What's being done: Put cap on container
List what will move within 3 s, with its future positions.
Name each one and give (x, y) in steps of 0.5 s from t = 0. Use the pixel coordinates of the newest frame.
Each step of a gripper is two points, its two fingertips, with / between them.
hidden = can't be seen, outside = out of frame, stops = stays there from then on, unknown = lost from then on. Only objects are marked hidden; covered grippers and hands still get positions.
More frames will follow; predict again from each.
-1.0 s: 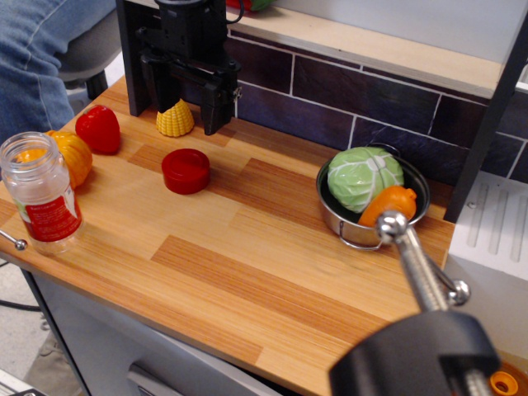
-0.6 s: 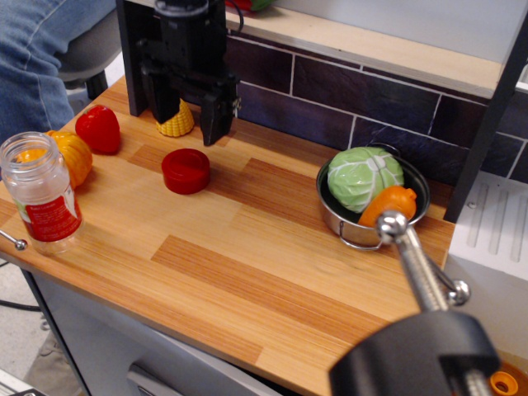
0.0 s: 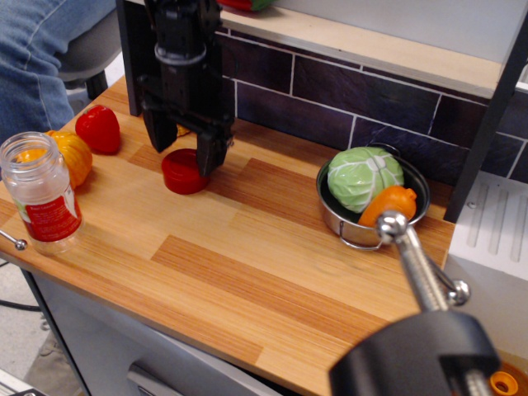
red cap: (186, 171) (180, 169) (173, 146) (88, 96) (15, 105) (22, 123) (26, 160)
black robot gripper: (160, 149)/(207, 172) (155, 160)/(202, 181) (148, 144)/(194, 166) (67, 94)/(109, 118) (0, 105)/(35, 129) (3, 121)/(34, 142) (7, 155)/(36, 179)

